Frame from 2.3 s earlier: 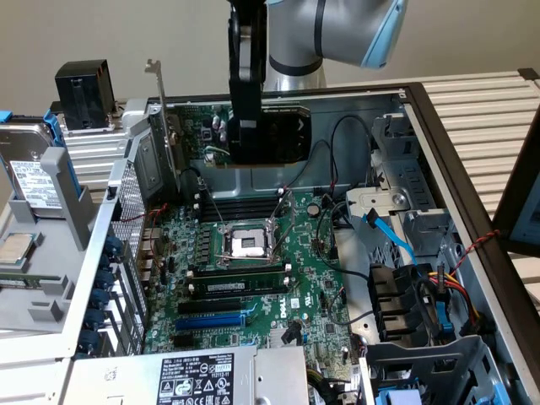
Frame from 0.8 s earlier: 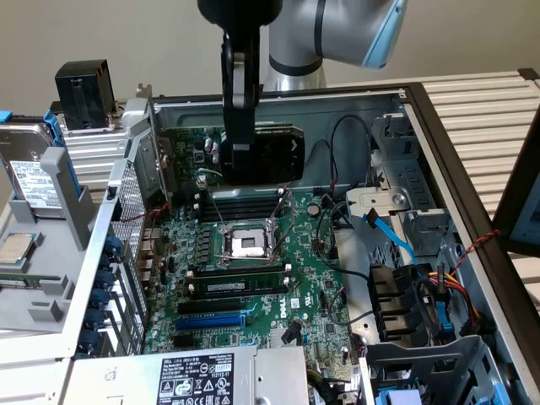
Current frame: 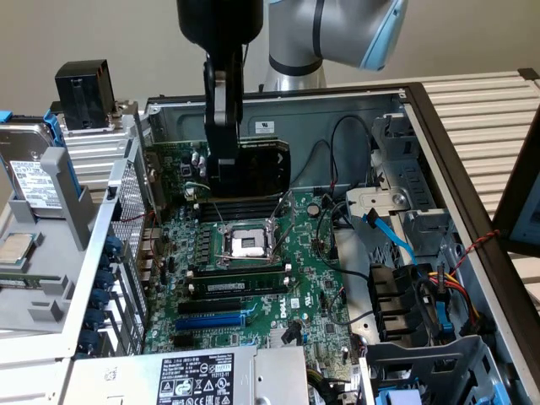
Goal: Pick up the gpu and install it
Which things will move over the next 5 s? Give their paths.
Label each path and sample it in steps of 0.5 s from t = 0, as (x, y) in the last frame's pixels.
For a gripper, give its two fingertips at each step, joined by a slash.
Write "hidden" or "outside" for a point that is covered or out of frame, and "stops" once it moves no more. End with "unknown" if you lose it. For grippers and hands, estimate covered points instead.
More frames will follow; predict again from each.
green and black graphics card: (218, 171) (215, 175) (214, 184) (214, 193) (214, 207) (212, 217) (211, 223) (210, 230) (209, 237) (207, 245) (206, 252)
robot gripper: (226, 182)/(227, 172) (224, 186)/(225, 176) (223, 196)/(224, 186) (223, 207)/(223, 197) (222, 221)/(223, 211) (220, 231)/(221, 221) (219, 236)/(219, 226) (217, 243)/(218, 233) (216, 250)/(217, 240) (215, 258)/(216, 248) (214, 265)/(215, 255)

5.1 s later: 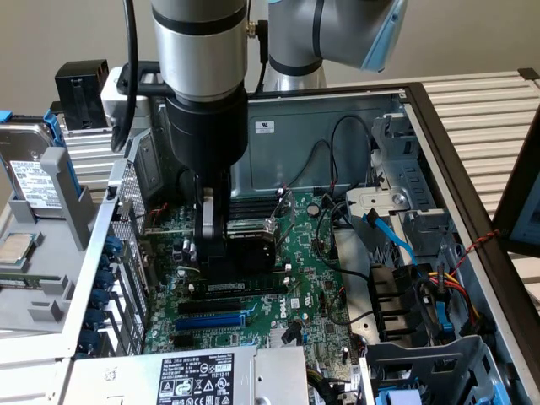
green and black graphics card: (206, 254) (205, 265) (203, 273) (201, 281) (199, 282) (198, 283) (198, 283) (197, 286) stops
robot gripper: (213, 267)/(214, 256) (212, 278)/(212, 267) (209, 285)/(210, 275) (207, 293)/(208, 283) (205, 294)/(206, 284) (204, 295)/(205, 285) (203, 295)/(204, 285) (202, 297)/(203, 287) stops

